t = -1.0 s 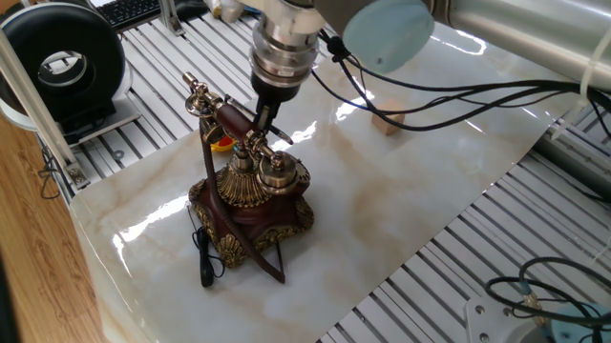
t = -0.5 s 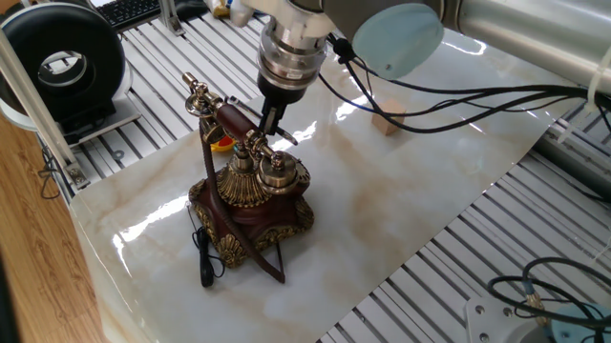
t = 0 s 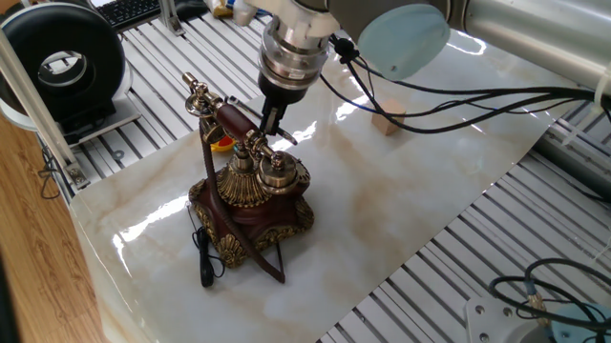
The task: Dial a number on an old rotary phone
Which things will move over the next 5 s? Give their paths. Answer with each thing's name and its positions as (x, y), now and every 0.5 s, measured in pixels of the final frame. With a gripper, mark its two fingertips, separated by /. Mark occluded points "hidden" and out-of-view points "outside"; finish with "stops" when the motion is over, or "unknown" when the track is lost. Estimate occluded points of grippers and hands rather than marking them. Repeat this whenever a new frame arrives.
black and silver pen: (264, 121) (286, 116) (298, 115) (304, 112) (311, 107) (317, 104) stops
gripper: (266, 128)/(266, 127) (285, 124)/(285, 123) (303, 120)/(303, 120) (310, 116)/(310, 116) (320, 110)/(320, 110) (323, 108)/(322, 107) stops

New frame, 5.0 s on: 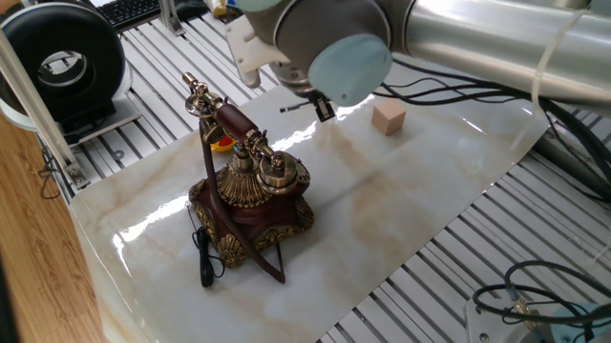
black and silver pen: (313, 102) (317, 107) (319, 109) (317, 121) (314, 128) (308, 127) (312, 124) (314, 119) (313, 119) (308, 131) (327, 129)
gripper: (321, 104)/(321, 104) (324, 110)/(324, 109) (324, 114)/(324, 113) (323, 126)/(323, 125) (317, 135)/(317, 134) (314, 133)/(314, 133) (318, 131)/(318, 130) (314, 127)/(314, 126) (317, 126)/(317, 125) (312, 137)/(313, 136) (331, 137)/(332, 131)

